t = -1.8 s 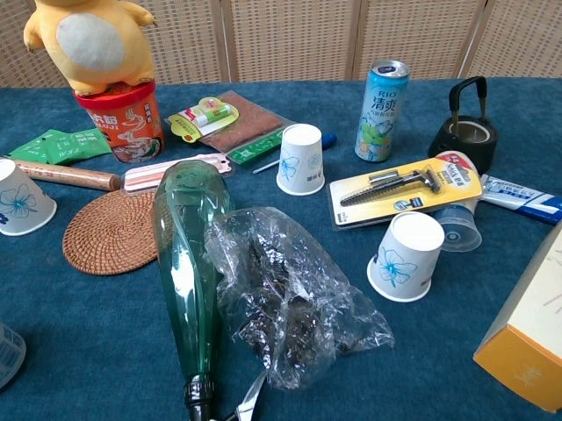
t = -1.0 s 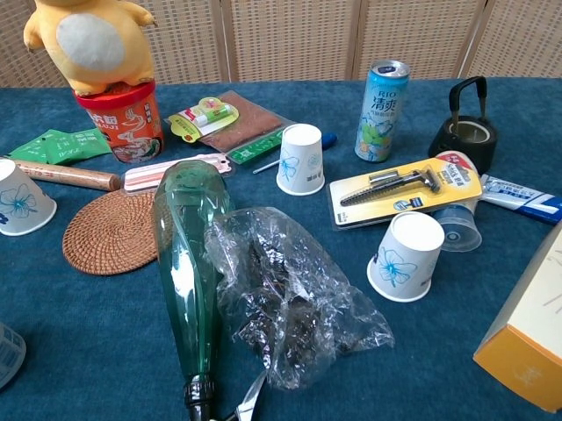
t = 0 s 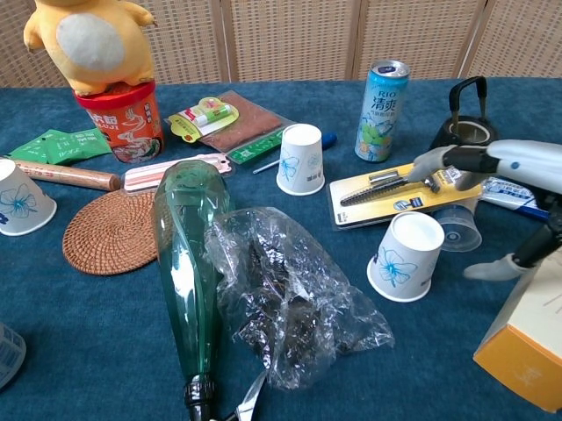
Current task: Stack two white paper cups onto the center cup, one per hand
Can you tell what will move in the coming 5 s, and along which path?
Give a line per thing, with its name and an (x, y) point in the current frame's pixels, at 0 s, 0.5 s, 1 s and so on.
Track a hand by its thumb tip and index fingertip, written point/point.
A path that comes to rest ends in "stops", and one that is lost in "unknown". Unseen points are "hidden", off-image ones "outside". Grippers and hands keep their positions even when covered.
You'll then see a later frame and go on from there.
white paper cup with blue flowers: (406, 257) (406, 257) (406, 258) (407, 259) (404, 231) (378, 168) (335, 138) (312, 118) (301, 109) (300, 113) (301, 137)
right robot hand: (465, 273)/(408, 178) (440, 280)/(388, 189) (430, 277)/(387, 208) (425, 269)/(392, 218) (419, 236)/(389, 190) (393, 169)/(366, 124) (343, 135)/(322, 95) (314, 114)/(298, 79) (299, 105)/(284, 72) (297, 109)/(282, 76) (299, 110)/(281, 68)

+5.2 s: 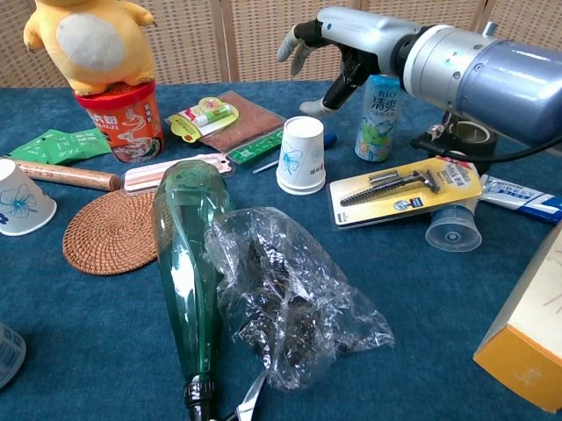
white paper cup with blue flowers: (14, 197) (14, 197) (14, 197) (14, 197) (14, 197) (14, 197) (14, 197) (14, 199) (32, 178) (76, 128) (172, 102)
right robot hand: (300, 108)/(279, 59) (349, 88)/(321, 31) (483, 83)/(458, 20) outside outside outside outside outside outside outside outside
left robot hand: outside outside outside outside outside outside (0, 219)/(11, 152) (0, 217)/(15, 166) (18, 195)/(30, 143) (63, 146)/(71, 88) (158, 119)/(168, 55)

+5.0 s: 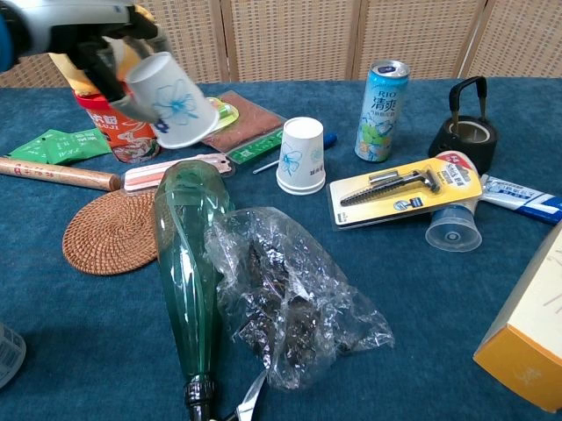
white paper cup with blue flowers: (172, 102) (257, 84) (290, 90) (302, 97) (302, 103) (302, 146) stops
left robot hand: (158, 119)/(168, 55) (244, 102)/(251, 40) (280, 106)/(284, 48) (294, 114)/(296, 57) (294, 119)/(296, 63) (298, 121)/(310, 54) (216, 98)/(242, 13) (92, 132)/(135, 47) (0, 153)/(26, 69) outside outside

